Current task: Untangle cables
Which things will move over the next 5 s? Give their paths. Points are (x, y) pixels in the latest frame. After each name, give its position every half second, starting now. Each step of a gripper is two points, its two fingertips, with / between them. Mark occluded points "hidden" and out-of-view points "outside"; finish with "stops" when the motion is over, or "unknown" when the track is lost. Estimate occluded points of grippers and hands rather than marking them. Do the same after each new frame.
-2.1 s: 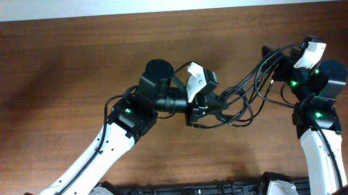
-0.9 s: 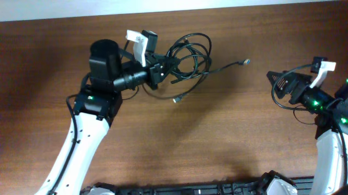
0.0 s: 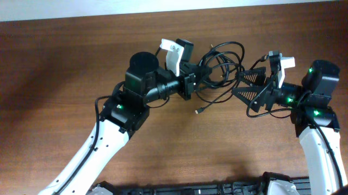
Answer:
long thick black cable: (224, 69) (233, 72) (239, 71) (240, 69) (238, 70) (237, 67) (238, 66) (238, 65) (239, 64) (239, 64) (237, 70)
thin black cable: (220, 75) (230, 79) (237, 79) (239, 79) (237, 79) (236, 76) (237, 74) (237, 74) (238, 73) (237, 73) (233, 77)
short black cable: (219, 76) (229, 80) (235, 81) (236, 80) (234, 81) (234, 77) (234, 76) (235, 75) (236, 75) (235, 75) (231, 78)
robot's left gripper: (210, 70)/(210, 70) (222, 72)/(222, 73) (214, 69)/(232, 81) (202, 60)/(222, 81) (200, 60)/(211, 91) (201, 60)/(221, 83) (195, 60)/(211, 80) (197, 57)/(212, 75) (196, 58)/(212, 75) (197, 55)/(213, 72) (208, 52)/(221, 75)
robot's right gripper: (233, 90)/(236, 75) (234, 84)/(235, 80) (236, 77)/(236, 77) (238, 73)/(238, 73) (236, 76)/(236, 76) (237, 74)/(237, 74) (244, 68)/(244, 68) (239, 72)/(239, 72) (239, 72)/(239, 72) (240, 71)/(240, 71) (235, 74)/(235, 74)

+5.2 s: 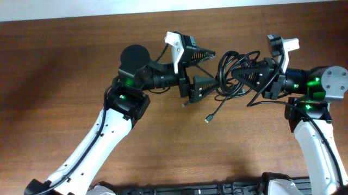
long thick black cable: (236, 74) (232, 71) (228, 68) (210, 59) (222, 60) (228, 63) (229, 65) (227, 62) (224, 65) (219, 69) (206, 76)
thin black cable: (231, 79) (228, 76) (225, 74) (208, 61) (219, 65) (225, 68) (225, 70) (224, 67) (222, 72) (219, 76) (208, 79)
short black cable: (228, 79) (226, 76) (223, 74) (207, 61) (219, 63) (224, 67) (224, 69) (223, 66) (221, 71) (216, 75) (202, 78)
robot's left gripper: (215, 56)/(224, 83) (226, 70)/(229, 80) (216, 69)/(216, 69) (194, 60)/(194, 60) (218, 66)/(218, 66) (222, 71)/(222, 71) (223, 72)/(223, 72) (219, 66)/(219, 66) (222, 69)/(222, 69) (200, 64)/(200, 64) (193, 72)/(193, 72)
robot's right gripper: (233, 73)/(233, 73) (229, 74)/(229, 74) (228, 74)/(228, 74) (235, 78)/(233, 67) (223, 78)/(221, 68) (218, 78)/(217, 66) (216, 77)/(214, 64) (215, 77)/(213, 66) (214, 75)/(213, 68) (234, 61)/(234, 61) (282, 41)/(282, 41)

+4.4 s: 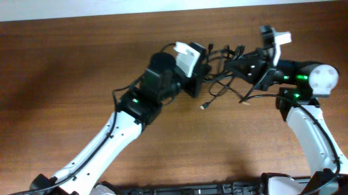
long thick black cable: (222, 68) (209, 75) (209, 62) (220, 53) (222, 54) (222, 56) (223, 58) (225, 60) (220, 60) (212, 62) (202, 74)
thin black cable: (221, 76) (210, 78) (207, 67) (213, 61) (215, 63) (215, 64) (217, 65) (220, 66) (215, 65) (202, 65) (199, 79)
short black cable: (219, 75) (205, 78) (203, 66) (211, 58) (213, 61) (214, 62) (216, 63) (219, 65) (212, 64) (199, 64) (187, 83)
robot's left gripper: (210, 68)/(210, 68) (194, 70)/(194, 70) (197, 56)/(197, 56) (205, 52)/(205, 52) (209, 57)/(209, 57) (208, 58)/(208, 58) (218, 63)/(218, 63) (215, 62)/(215, 62) (214, 62)/(214, 62) (183, 55)/(183, 55) (176, 77)/(176, 77)
robot's right gripper: (226, 64)/(226, 64) (259, 49)/(259, 49) (262, 60)/(261, 52) (237, 63)/(234, 55) (230, 65)/(226, 54) (229, 65)/(226, 53) (226, 60)/(225, 57) (229, 60)/(228, 55) (230, 54)/(230, 54) (230, 53)/(230, 53) (272, 28)/(272, 28)

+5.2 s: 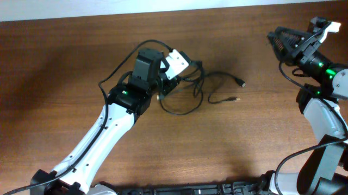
long thick black cable: (198, 79) (211, 60) (218, 63) (220, 67) (212, 71) (196, 70) (204, 60) (210, 61) (208, 66) (205, 71) (197, 95)
thin black cable: (199, 87) (214, 73) (219, 76) (221, 80) (208, 82) (191, 74) (204, 70) (214, 73) (212, 77) (210, 80) (198, 95)
short black cable: (182, 92) (214, 85) (221, 91) (224, 94) (197, 93) (181, 86) (195, 82) (204, 83) (200, 85) (197, 87) (188, 107)
robot's left gripper: (176, 66)/(176, 66) (198, 54)/(198, 54) (210, 62)/(210, 62) (215, 66)/(215, 66) (192, 69)/(192, 69) (149, 57)/(149, 57) (189, 49)/(189, 49) (209, 60)/(209, 60) (229, 83)/(229, 83) (197, 70)/(197, 70) (163, 40)/(189, 57)
robot's right gripper: (275, 31)/(268, 36) (225, 64)/(221, 57) (215, 71)/(212, 58) (212, 71)/(209, 58) (222, 55)/(222, 55) (269, 37)/(268, 37) (238, 47)/(233, 51) (240, 32)/(235, 37) (248, 22)/(243, 26) (310, 18)/(301, 26) (297, 27)/(290, 34)

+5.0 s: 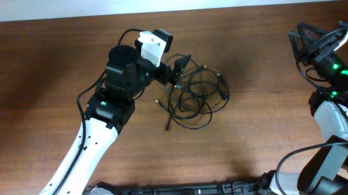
long thick black cable: (197, 95) (197, 92) (197, 92) (195, 91) (198, 79) (204, 61) (211, 43) (232, 34) (248, 30) (251, 30) (253, 34)
thin black cable: (198, 95) (198, 95) (198, 95) (198, 95) (200, 92) (205, 87) (209, 82) (213, 86) (214, 87) (213, 85) (209, 79)
short black cable: (188, 107) (188, 107) (188, 107) (188, 107) (189, 105) (190, 102) (191, 99) (203, 103) (203, 105) (204, 104) (202, 97)
robot's left gripper: (163, 40)/(189, 57) (125, 60)/(153, 63) (120, 65)/(148, 67) (120, 65)/(148, 67) (120, 65)/(148, 67) (127, 67)/(154, 71) (147, 71)/(173, 78) (153, 73)/(177, 81) (165, 75)/(188, 87) (185, 78)/(196, 99) (205, 86)/(205, 88)
robot's right gripper: (297, 27)/(290, 34) (221, 59)/(228, 69) (201, 62)/(219, 56) (197, 70)/(199, 69) (195, 63)/(195, 63) (217, 19)/(217, 19) outside outside outside outside outside

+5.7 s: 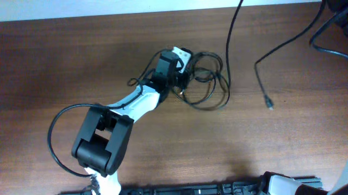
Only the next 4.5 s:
long thick black cable: (256, 38) (295, 45) (334, 51) (333, 63) (332, 72) stops
thin black cable: (203, 70) (204, 69) (204, 68) (205, 69) (207, 71) (209, 76) (203, 78) (206, 61) (223, 35) (308, 32)
short black cable: (200, 87) (203, 87) (206, 87) (208, 88) (209, 90) (211, 94) stops
robot's left gripper: (189, 70)/(189, 70) (184, 78)/(184, 78) (189, 81)/(189, 81) (192, 83)/(192, 83) (193, 80)/(193, 80) (195, 69)/(195, 69) (195, 67)/(195, 67) (186, 61)/(200, 87) (185, 73)/(198, 95) (184, 75)/(197, 97)
robot's right gripper: outside outside outside outside (336, 38)/outside (235, 56)/(243, 39) (208, 76)/(209, 57) (214, 39)/(214, 38) outside outside

